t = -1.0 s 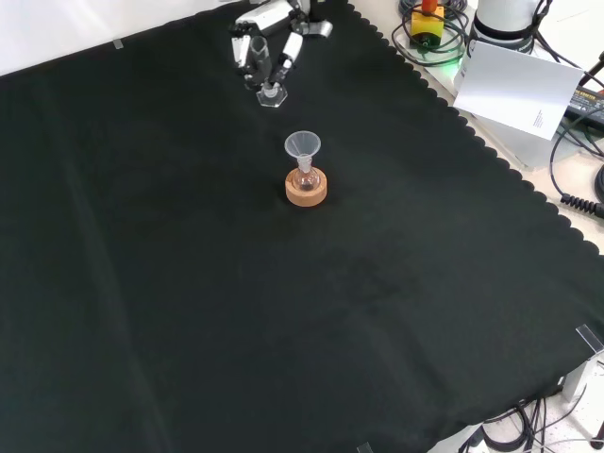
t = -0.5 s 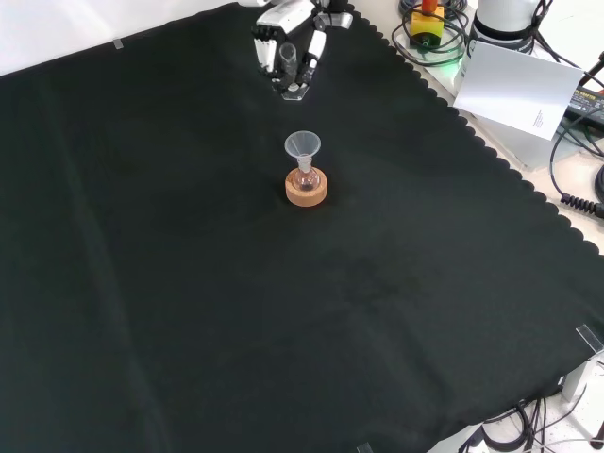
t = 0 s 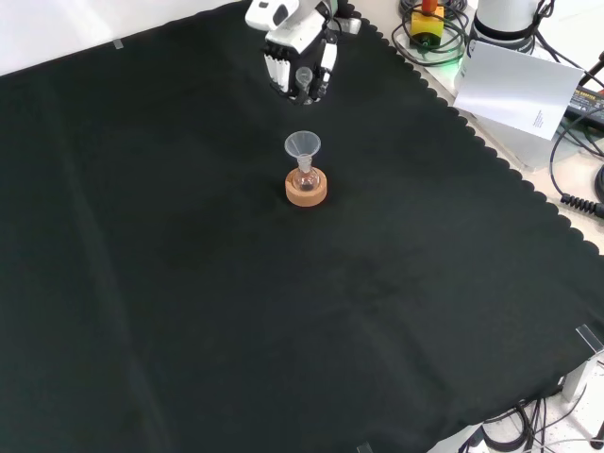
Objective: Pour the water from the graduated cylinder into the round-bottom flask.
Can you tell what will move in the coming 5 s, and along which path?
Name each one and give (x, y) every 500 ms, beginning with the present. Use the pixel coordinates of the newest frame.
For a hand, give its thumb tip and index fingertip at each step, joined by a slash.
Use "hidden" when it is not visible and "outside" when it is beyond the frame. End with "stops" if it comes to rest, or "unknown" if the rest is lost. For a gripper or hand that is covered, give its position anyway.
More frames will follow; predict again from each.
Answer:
clear graduated cylinder: (303, 82) (308, 92) (303, 95) stops
white five-fingered robot hand: (314, 93)/(294, 92) (320, 107)/(298, 107) (316, 106)/(294, 110) (314, 106)/(292, 112) (313, 108)/(292, 115) (313, 109)/(292, 116) (313, 106)/(292, 113) (312, 105)/(292, 111) stops

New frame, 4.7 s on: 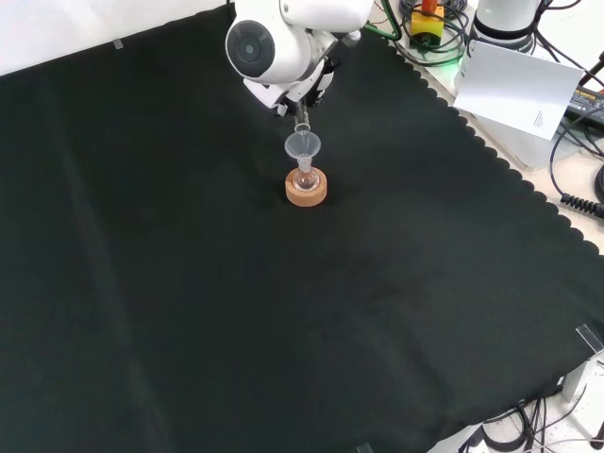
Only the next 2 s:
clear graduated cylinder: (300, 98) (300, 99) (299, 97) (295, 90) (291, 83)
white five-fingered robot hand: (311, 102)/(292, 109) (311, 101)/(292, 109) (310, 100)/(291, 108) (306, 95)/(286, 101) (303, 91)/(282, 94)

